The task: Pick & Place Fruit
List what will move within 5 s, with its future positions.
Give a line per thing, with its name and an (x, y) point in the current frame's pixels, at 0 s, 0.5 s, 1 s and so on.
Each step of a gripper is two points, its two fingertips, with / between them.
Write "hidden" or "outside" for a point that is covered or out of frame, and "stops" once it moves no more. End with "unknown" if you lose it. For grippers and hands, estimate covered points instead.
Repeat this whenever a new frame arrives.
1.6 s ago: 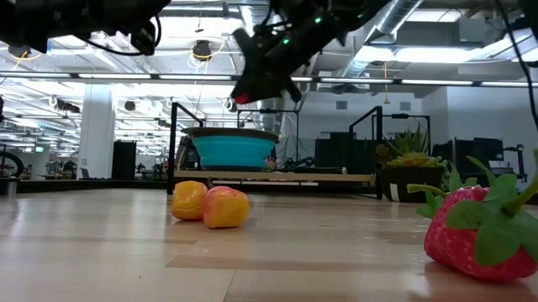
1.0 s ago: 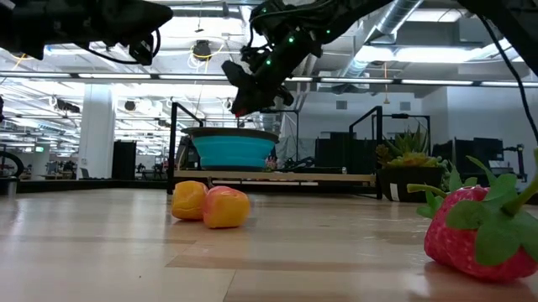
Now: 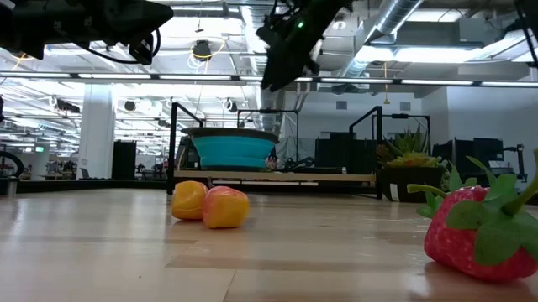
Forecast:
robot's right gripper: (262, 87)/(270, 90) (294, 78)/(294, 79) (356, 63)/(356, 64) (462, 76)/(462, 76) outside outside outside outside outside outside outside

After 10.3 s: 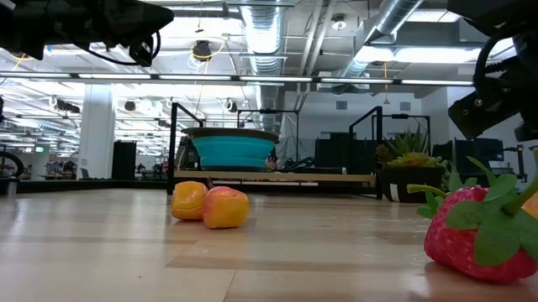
orange fruit: (535, 211) (533, 213) (521, 218) stops
robot's right gripper: outside outside (522, 175)/(515, 174) outside outside outside outside outside outside outside outside

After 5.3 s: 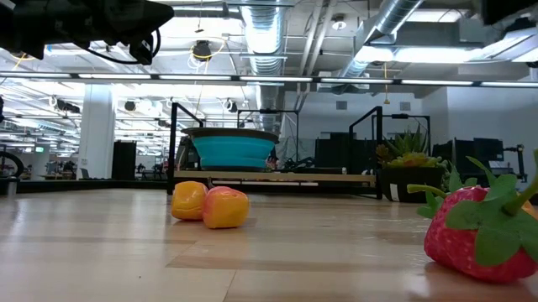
robot's right gripper: outside outside/(518, 109) outside/(506, 100) outside/(515, 89) outside outside outside outside outside outside outside

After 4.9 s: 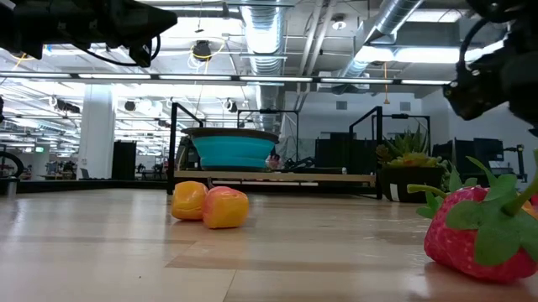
oblong red fruit: (536, 204) hidden hidden hidden hidden (536, 204) (536, 204) (527, 193) (503, 167) (385, 111) (283, 76)
robot's right gripper: outside outside outside outside outside outside outside outside outside (360, 113)/(376, 132) (259, 62)/(277, 78)

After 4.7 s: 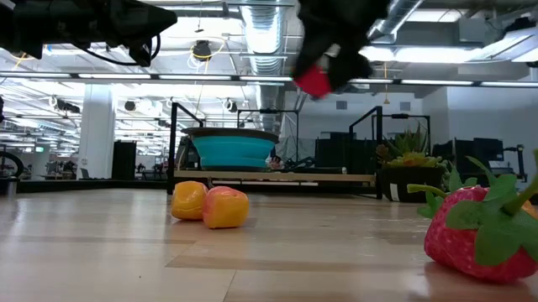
oblong red fruit: (313, 81) (263, 72) hidden hidden hidden hidden hidden hidden hidden hidden hidden
robot's right gripper: (293, 80)/(312, 99) (249, 67)/(267, 80) (233, 115)/(252, 120) (219, 112)/(244, 116) (234, 95)/(250, 98) (235, 106)/(237, 107) (218, 116)/(220, 116) (216, 119)/(216, 119) (207, 113)/(207, 113) (253, 75)/(253, 75) (302, 24)/(302, 24)

